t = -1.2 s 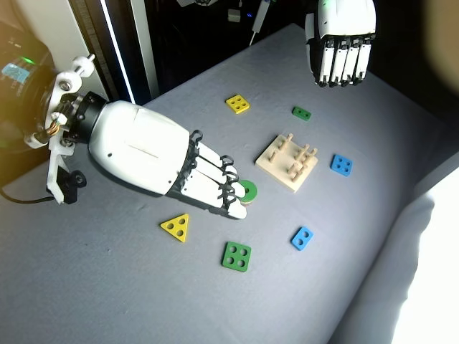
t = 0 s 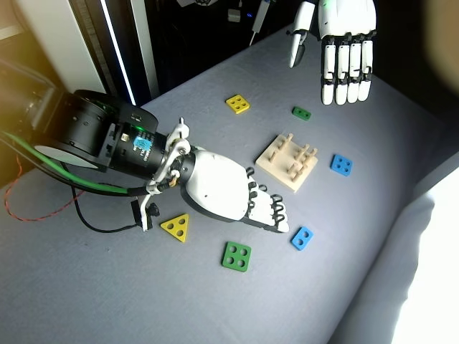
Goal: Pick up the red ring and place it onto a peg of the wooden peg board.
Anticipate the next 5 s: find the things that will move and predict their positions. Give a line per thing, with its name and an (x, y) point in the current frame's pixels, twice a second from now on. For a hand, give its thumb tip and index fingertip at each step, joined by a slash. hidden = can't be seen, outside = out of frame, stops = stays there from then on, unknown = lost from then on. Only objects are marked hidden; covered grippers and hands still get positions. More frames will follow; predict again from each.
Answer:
left robot hand: (242, 195)/(267, 199) (247, 197)/(277, 203) (252, 195)/(284, 198) (248, 195)/(275, 195) (246, 195)/(270, 195) (245, 195)/(266, 193) (243, 195)/(259, 190) (243, 194)/(258, 189) (244, 193)/(259, 187) (250, 182)/(266, 176) (260, 165)/(277, 158)

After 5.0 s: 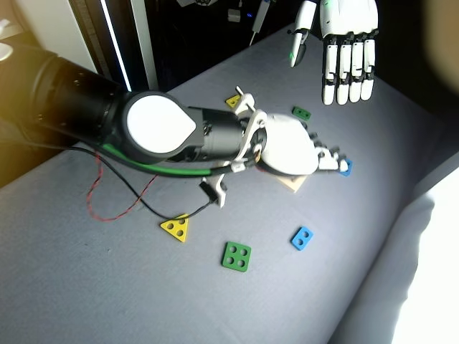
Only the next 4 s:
stack of green, yellow and red rings: (264, 162) (270, 150) (272, 149) (271, 152) (277, 153) (279, 154) (278, 155) hidden hidden
left robot hand: (260, 165)/(277, 158) (264, 152)/(282, 145) (265, 150)/(283, 144) (264, 153)/(282, 147) (271, 154)/(289, 148) (273, 151)/(297, 144) (271, 146)/(304, 137) (258, 144)/(291, 132) (244, 142)/(278, 127)

